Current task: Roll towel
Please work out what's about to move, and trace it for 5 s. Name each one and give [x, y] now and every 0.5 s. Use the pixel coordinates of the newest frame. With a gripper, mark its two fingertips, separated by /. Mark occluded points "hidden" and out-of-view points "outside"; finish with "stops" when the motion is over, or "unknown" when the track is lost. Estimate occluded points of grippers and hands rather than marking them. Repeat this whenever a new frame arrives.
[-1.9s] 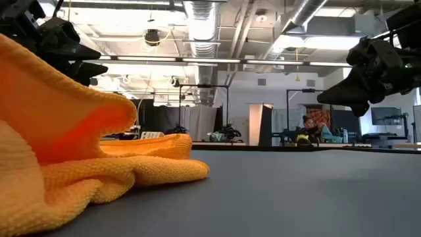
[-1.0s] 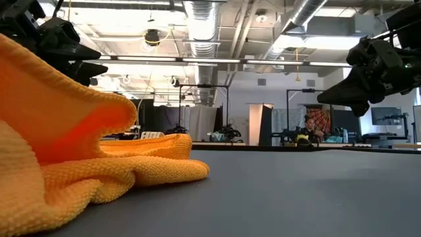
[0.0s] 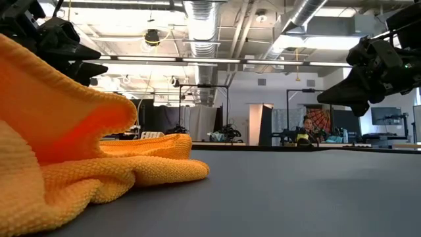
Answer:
left gripper: [101, 55]/[108, 68] [113, 53]/[115, 68] [125, 44]/[127, 61] [73, 84]/[91, 84] [37, 94]/[59, 96] [38, 114]/[58, 116] [50, 124]/[59, 124] [59, 71]/[65, 71] [68, 32]/[73, 32] [72, 30]/[77, 30] [63, 30]/[68, 30]
right gripper: [317, 99]/[318, 97] [314, 97]/[316, 93] [311, 65]/[313, 62] [294, 61]/[296, 57] [249, 78]/[251, 75] [239, 86]/[241, 83] [240, 90]/[242, 86] [244, 55]/[247, 51] [227, 56]/[232, 44] [194, 115]/[193, 92] [182, 156]/[169, 130]

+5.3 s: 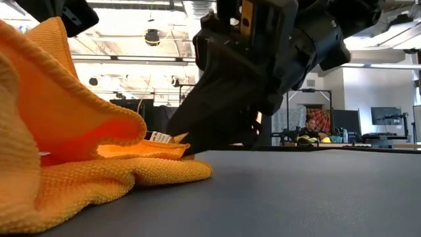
orange towel: [71, 140] [71, 140] [71, 140] [63, 138] [54, 135] [141, 84] [231, 43] [237, 90] [242, 127] [241, 127] [270, 102]
left gripper: [55, 26]/[60, 26] [54, 26]/[59, 26] [57, 26]/[62, 26] [52, 24]/[58, 24] [48, 21]/[53, 21] outside outside outside [142, 14]/[139, 17] [143, 15]/[139, 18] outside
right gripper: [182, 155]/[166, 132] [183, 157]/[169, 139] [184, 155]/[170, 137] [160, 162]/[157, 149] [136, 169]/[144, 162] outside outside outside [313, 121]/[309, 117] [304, 116]/[295, 109] [324, 53]/[319, 51]

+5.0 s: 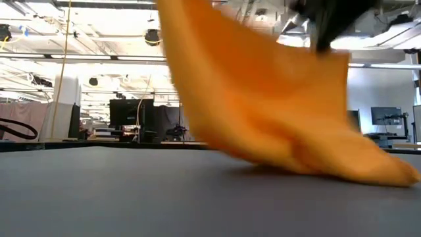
orange towel: [270, 102] [212, 54] [206, 61] [212, 107] [199, 134] [181, 155] [181, 155] [181, 155] [180, 155] stops
left gripper: outside outside outside [113, 86]/[117, 84] [93, 90]/[97, 88] [67, 96]/[71, 92] [208, 65]/[212, 58] [278, 111]/[289, 99] [257, 153]/[265, 140] [252, 171]/[257, 161] [253, 170]/[259, 165]
right gripper: [324, 53]/[319, 51] outside outside [279, 72]/[274, 70] [294, 92]/[284, 91] [314, 116]/[297, 118] [316, 142]/[303, 138] [312, 143]/[297, 141] [304, 150]/[292, 147] [302, 155]/[294, 151] [303, 156]/[299, 154]

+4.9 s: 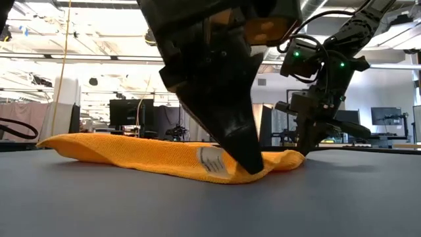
orange towel: [178, 157] [191, 126] [199, 91] [197, 66] [221, 121] [243, 132] [252, 145] [254, 152] [253, 153] [246, 155] [235, 155]
left gripper: [255, 173]/[261, 168] [207, 75]/[213, 72] outside outside [73, 74]/[79, 71] [89, 80]/[94, 77] [125, 114]/[129, 111] [142, 132]/[146, 130] [142, 133]/[146, 131] [134, 133]/[139, 132] [124, 134]/[129, 133]
right gripper: [303, 156]/[299, 154] [323, 137]/[319, 135] [314, 89]/[310, 87] [275, 29]/[273, 27] [385, 81]/[380, 79] [420, 105]/[418, 103] [365, 121]/[362, 119] [333, 129]/[329, 127] [331, 130]/[327, 128] [327, 131]/[324, 129] [323, 126]/[318, 124]

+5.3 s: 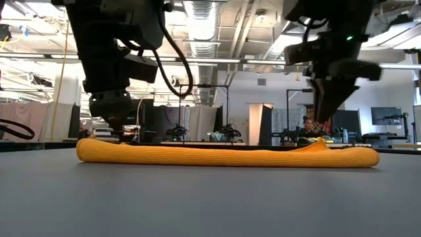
orange towel: [228, 155] [228, 155] [228, 155] [227, 155] [226, 154] [227, 154] [229, 155] [214, 154] [208, 154] [210, 156] [270, 163]
left gripper: [118, 135]/[124, 134] [112, 134]/[119, 132] [108, 132]/[116, 130] [107, 132]/[115, 130] [108, 132]/[116, 130] [115, 138]/[123, 136] [128, 148]/[135, 147] [139, 134]/[146, 132] [176, 140]/[182, 137] [179, 153]/[185, 151] [144, 140]/[150, 138]
right gripper: [321, 123]/[315, 120] [322, 139]/[315, 135] [323, 146]/[318, 144] [318, 142]/[315, 140] [314, 139]/[310, 138] [313, 132]/[309, 130] [314, 121]/[310, 118] [312, 140]/[307, 137] [308, 147]/[302, 143] [309, 155]/[300, 147] [378, 123]/[342, 133]

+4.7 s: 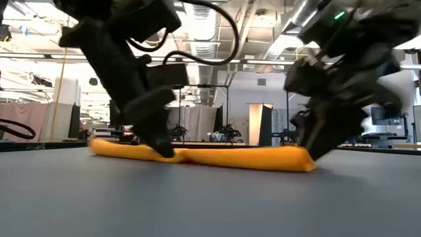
orange towel: [212, 157] [270, 164] [271, 164] [217, 164] [152, 164] [144, 164] [143, 164] [145, 164] [135, 163] [136, 164] [140, 167]
left gripper: [167, 157]/[173, 155] [172, 123]/[178, 118] [224, 123]/[230, 117] [192, 160]/[198, 158] [133, 119]/[138, 116] [116, 88]/[125, 88] [100, 81]/[118, 86] [100, 83]/[118, 88] [96, 84]/[114, 88] [66, 105]/[95, 107] [38, 134]/[77, 126]
right gripper: [311, 161]/[299, 150] [355, 127]/[327, 134] [331, 142]/[313, 142] [376, 148]/[349, 151] [358, 126]/[325, 125] [292, 135]/[266, 121] [237, 166]/[218, 142] [239, 173]/[216, 145] [210, 172]/[196, 143] [204, 176]/[211, 153] [212, 180]/[221, 166]

